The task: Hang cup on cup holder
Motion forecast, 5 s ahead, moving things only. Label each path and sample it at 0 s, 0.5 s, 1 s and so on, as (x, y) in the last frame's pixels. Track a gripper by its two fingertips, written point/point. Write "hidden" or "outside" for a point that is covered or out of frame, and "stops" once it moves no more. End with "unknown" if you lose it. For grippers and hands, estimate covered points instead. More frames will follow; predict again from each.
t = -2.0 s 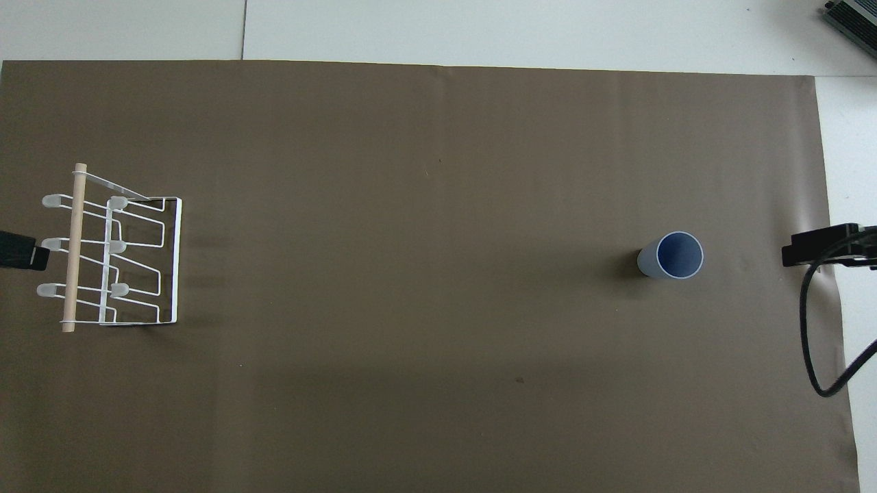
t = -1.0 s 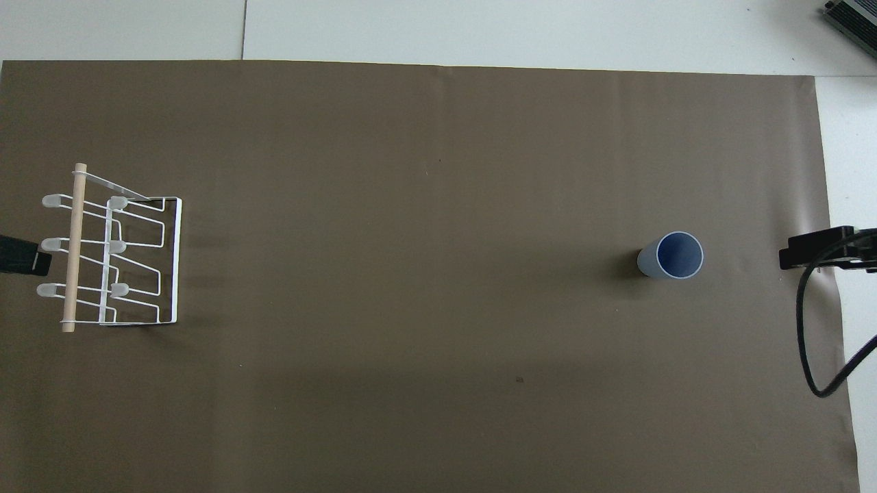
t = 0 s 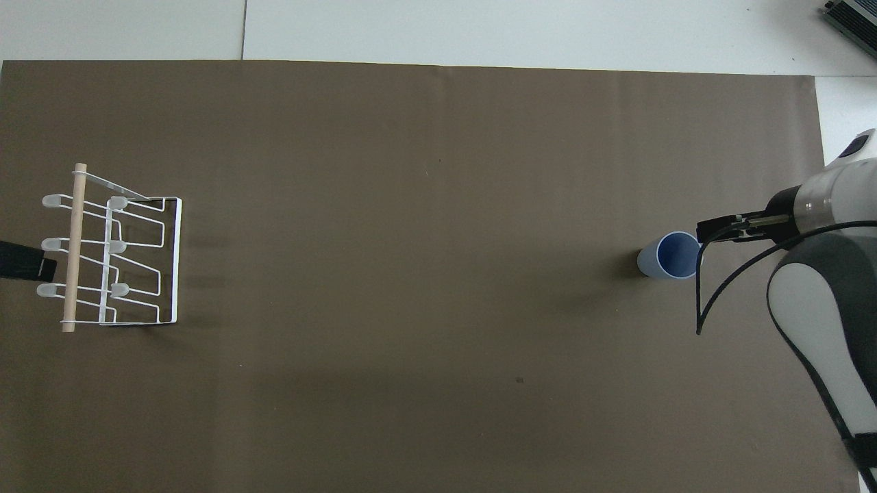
light blue cup: (670, 256) (670, 256) (670, 256) (670, 256) (671, 242) (640, 235) (601, 229) (537, 230) (471, 243) (416, 253) (415, 252)
robot's left gripper: (43, 268)/outside (47, 265)/outside (49, 266)/outside (49, 266)/outside (49, 265)/outside (48, 251)/outside (59, 242)/outside (86, 247)/(12, 226) (149, 266)/(96, 215) (232, 302)/(203, 223) (308, 313)/(287, 224)
robot's right gripper: (762, 226)/(701, 232) (736, 232)/(686, 245) (722, 243)/(676, 258) (696, 249)/(687, 252) (696, 233)/(693, 233) (672, 225)/(670, 225) (619, 230)/(617, 229) (553, 231)/(553, 231) (487, 249)/(487, 248) (431, 260)/(430, 260) (432, 259)/(432, 258)

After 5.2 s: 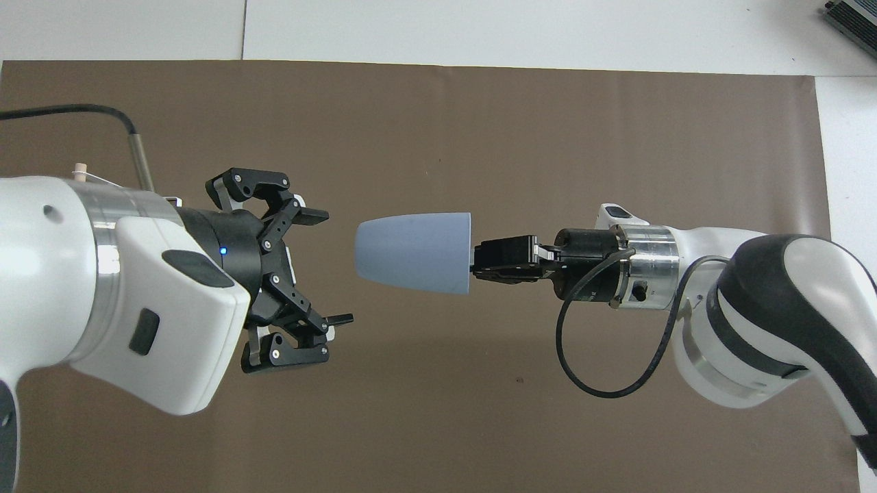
light blue cup: (415, 252) (417, 251) (417, 251) (417, 251) (418, 251) (425, 251) (430, 251) (423, 252) (365, 253) (270, 241) (168, 222)
robot's left gripper: (331, 312)/(309, 220) (382, 292)/(355, 205) (403, 287)/(373, 201) (421, 293)/(393, 210) (427, 289)/(396, 211) (430, 288)/(401, 214) (433, 285)/(407, 222) (430, 286)/(404, 223) (370, 287)/(346, 228) (265, 272)/(239, 217) (191, 250)/(177, 195)
robot's right gripper: (433, 258)/(433, 257) (435, 256)/(435, 256) (435, 256)/(435, 256) (435, 257)/(435, 256) (437, 257)/(437, 256) (441, 258)/(441, 257) (445, 260)/(445, 251) (476, 253)/(480, 236) (573, 238)/(564, 223) (670, 230)/(625, 229) (758, 230)/(696, 234)

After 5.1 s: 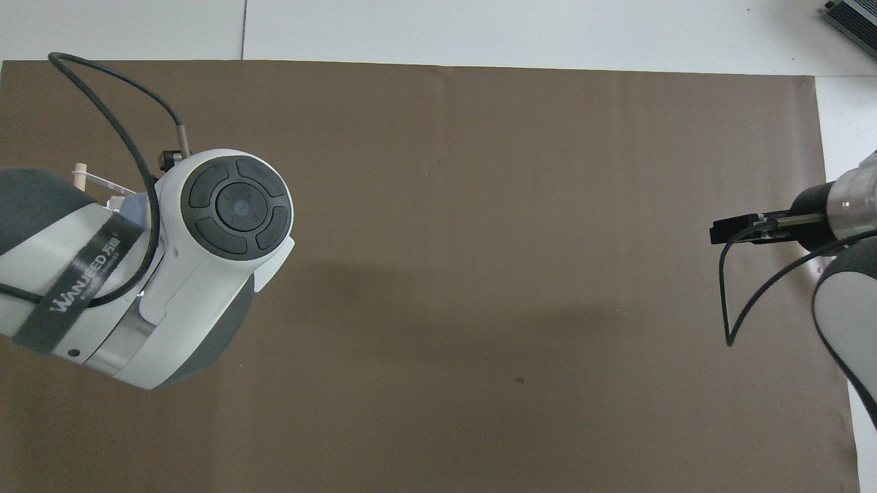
light blue cup: (151, 219) (82, 193) (72, 181) (86, 185) (101, 191) (106, 194) hidden hidden (148, 212) stops
robot's left gripper: (178, 246)/(168, 190) (89, 229)/(91, 174) (73, 203)/(81, 151) (82, 212)/(93, 164) (100, 214)/(112, 168) (106, 220)/(118, 175) (103, 222)/(117, 167) (93, 212)/(97, 151) (116, 222)/(92, 159) (137, 243)/(89, 187) (119, 246)/(56, 205)
robot's right gripper: (782, 230)/(716, 233) outside/(807, 243) outside/(798, 249) (871, 252)/(792, 247) (866, 253)/(787, 250) stops

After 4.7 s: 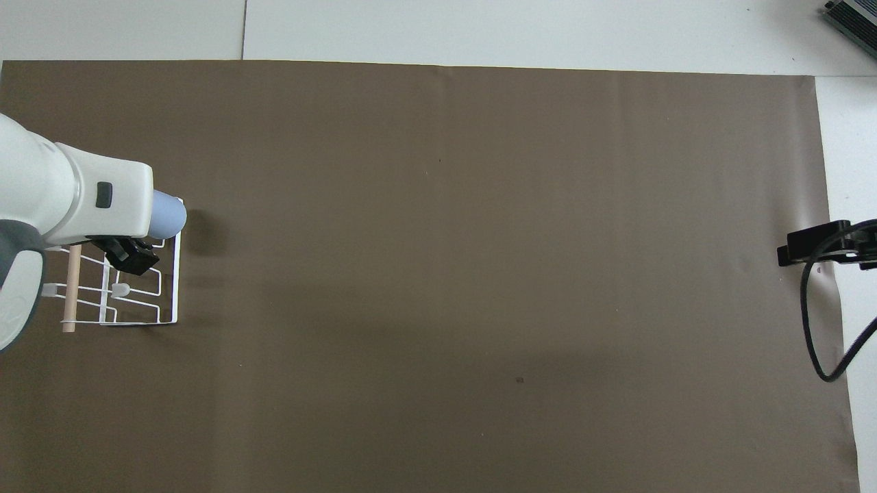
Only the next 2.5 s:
robot's left gripper: (140, 247)/(85, 195) (110, 246)/(44, 211) (62, 249)/outside (33, 251)/outside (38, 245)/outside (45, 241)/outside

